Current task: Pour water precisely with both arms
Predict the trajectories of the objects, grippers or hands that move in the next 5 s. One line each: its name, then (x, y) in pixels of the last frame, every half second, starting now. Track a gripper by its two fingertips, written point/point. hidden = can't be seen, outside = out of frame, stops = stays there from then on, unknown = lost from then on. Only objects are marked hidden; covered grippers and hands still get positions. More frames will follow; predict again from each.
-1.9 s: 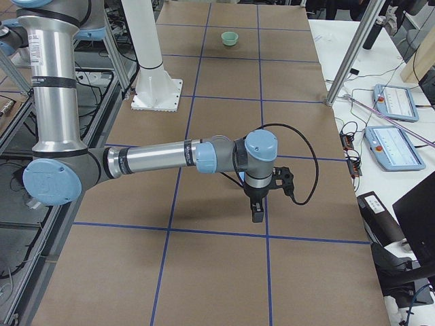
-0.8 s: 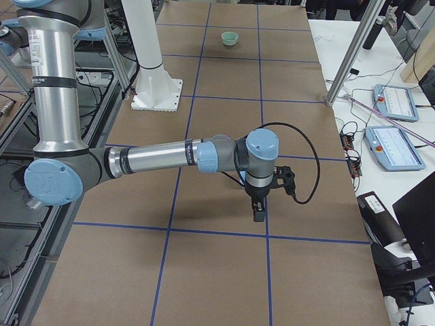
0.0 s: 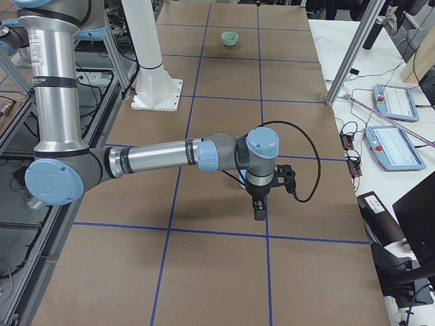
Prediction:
pale green bowl: (230, 39) (230, 39) (230, 39) (231, 41) (233, 42) (235, 44) (240, 61) (246, 77) (243, 87) (241, 96) (241, 96)
robot's left gripper: (259, 3)/(257, 8) (247, 21)/(246, 25) (234, 29)/(232, 34) (230, 34)/(229, 37) (230, 36)/(230, 36) (236, 39)/(236, 39) (244, 48)/(244, 48) (245, 72)/(245, 72) (242, 86)/(242, 86) (241, 89)/(241, 90) (242, 83)/(243, 88)

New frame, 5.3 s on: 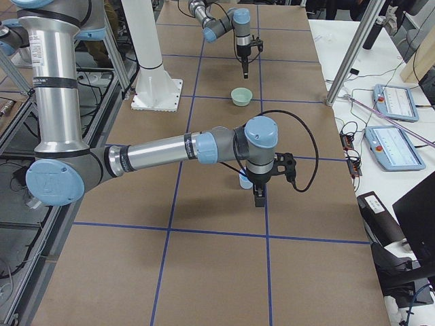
robot's left gripper: (245, 72)/(245, 79) (247, 49)/(246, 56) (252, 23)/(249, 30) (255, 3)/(250, 10) outside/(250, 4) stops
robot's right gripper: (256, 182)/(258, 205) (256, 159)/(256, 180) (254, 135)/(250, 153) (254, 129)/(247, 144) (251, 135)/(243, 147) (249, 151)/(238, 161) (250, 161)/(238, 170) (250, 169)/(237, 178) (250, 177)/(236, 186) (253, 184)/(240, 192) (257, 187)/(246, 194)

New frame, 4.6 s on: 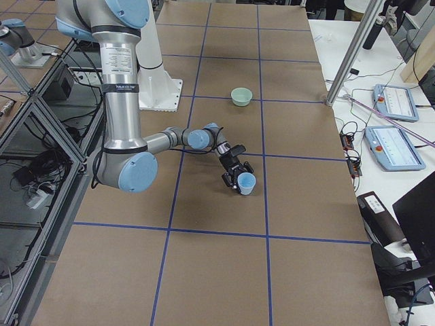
light blue cup: (246, 183) (250, 176) (255, 168) (259, 160) (259, 145) (255, 132) (251, 121) (246, 111) (244, 106) (243, 100) (241, 96)
robot's right gripper: (253, 185)/(240, 193) (258, 186)/(247, 193) (263, 179)/(253, 186) (267, 161)/(259, 170) (266, 145)/(262, 155) (260, 130)/(261, 141) (251, 117)/(256, 127) (244, 109)/(252, 117) (241, 105)/(251, 111) (240, 99)/(250, 105) (239, 92)/(248, 97)

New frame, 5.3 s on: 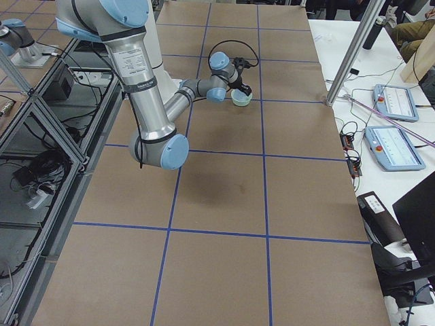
light blue cup: (240, 94) (239, 93) (238, 91) (237, 89) (236, 87) (235, 86) (236, 83) (240, 80) (246, 77) (252, 73) (259, 76)
robot's right gripper: (238, 91)/(248, 95) (238, 90)/(248, 94) (236, 89)/(246, 93) (234, 89)/(244, 92) (233, 87)/(243, 90) (232, 86)/(243, 89) (233, 84)/(243, 87) (235, 82)/(245, 85) (241, 75)/(250, 80) (250, 72)/(256, 80) (260, 72)/(263, 81)

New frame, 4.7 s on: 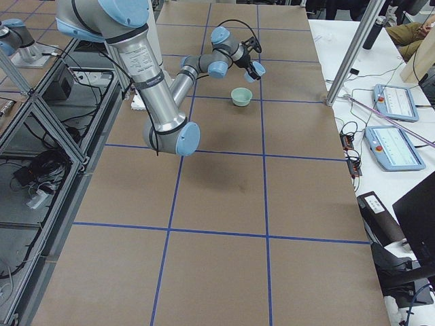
light blue cup: (254, 72) (263, 79) (262, 103) (259, 130) (257, 157) (255, 167) (253, 172) stops
robot's right gripper: (255, 71)/(259, 79) (264, 77)/(265, 86) (271, 99)/(269, 109) (269, 130)/(265, 140) (265, 157)/(260, 167) (263, 170)/(257, 179) (261, 168)/(254, 181) (256, 164)/(249, 176) (249, 164)/(242, 177) (244, 157)/(238, 170) (239, 139)/(234, 153)

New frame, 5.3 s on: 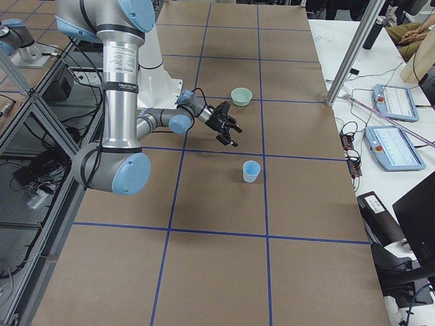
pale green bowl: (241, 96) (241, 96) (241, 96) (241, 96) (241, 96) (241, 96) (242, 97) (242, 98) (250, 89) (253, 74) (249, 54)
robot's left gripper: (252, 1)/(248, 6) (257, 0)/(255, 5) (259, 16)/(258, 21) (257, 36)/(257, 43) (252, 57)/(252, 65) (246, 74)/(247, 83) (244, 85)/(245, 93) (242, 91)/(242, 93) (247, 87)/(247, 87) (253, 69)/(253, 69) (250, 48)/(250, 48)
robot's right gripper: (241, 134)/(237, 146) (258, 130)/(256, 142) (274, 143)/(279, 157) (286, 172)/(296, 191) (276, 202)/(287, 225) (264, 211)/(273, 235) stops

